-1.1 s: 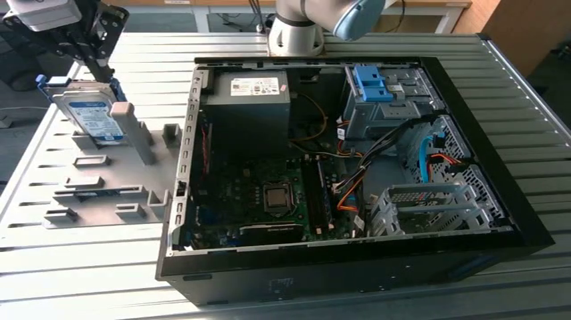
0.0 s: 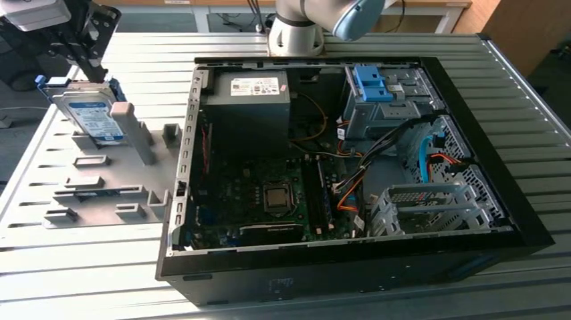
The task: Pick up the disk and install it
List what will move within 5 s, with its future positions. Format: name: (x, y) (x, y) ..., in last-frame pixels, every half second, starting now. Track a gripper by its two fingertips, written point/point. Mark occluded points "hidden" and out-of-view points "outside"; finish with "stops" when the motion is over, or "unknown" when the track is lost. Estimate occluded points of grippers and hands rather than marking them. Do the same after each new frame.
black robot gripper: (96, 82)/(101, 78) (93, 82)/(98, 78) (90, 82)/(94, 78) (87, 82)/(91, 78) (83, 82)/(88, 78) (80, 82)/(85, 78) (77, 83)/(82, 79) (75, 83)/(79, 79) (71, 83)/(76, 79) (68, 84)/(73, 79) (65, 84)/(70, 79)

